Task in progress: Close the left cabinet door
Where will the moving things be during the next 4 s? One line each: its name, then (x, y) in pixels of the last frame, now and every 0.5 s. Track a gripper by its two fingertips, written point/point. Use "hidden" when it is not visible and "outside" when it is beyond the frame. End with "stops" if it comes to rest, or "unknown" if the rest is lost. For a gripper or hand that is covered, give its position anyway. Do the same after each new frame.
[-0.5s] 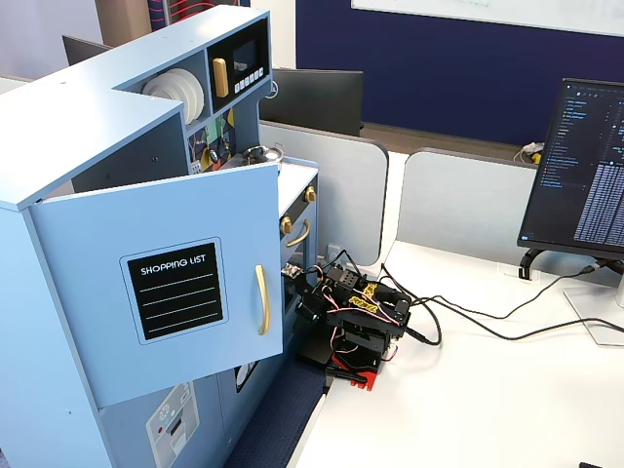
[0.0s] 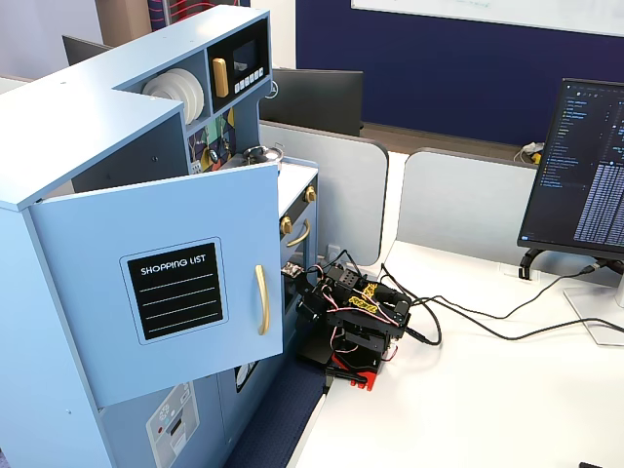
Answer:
blue cabinet door with shopping list: (168, 283) (168, 283) (168, 283) (165, 281) (151, 272) (138, 263) (127, 255) stops
black robot gripper: (289, 331)/(294, 333) (290, 354)/(299, 358) (291, 376)/(303, 383) (285, 389)/(300, 398) (254, 365)/(268, 372) (223, 342)/(236, 347) (208, 324)/(220, 327) (259, 329)/(267, 332) (290, 332)/(294, 334)

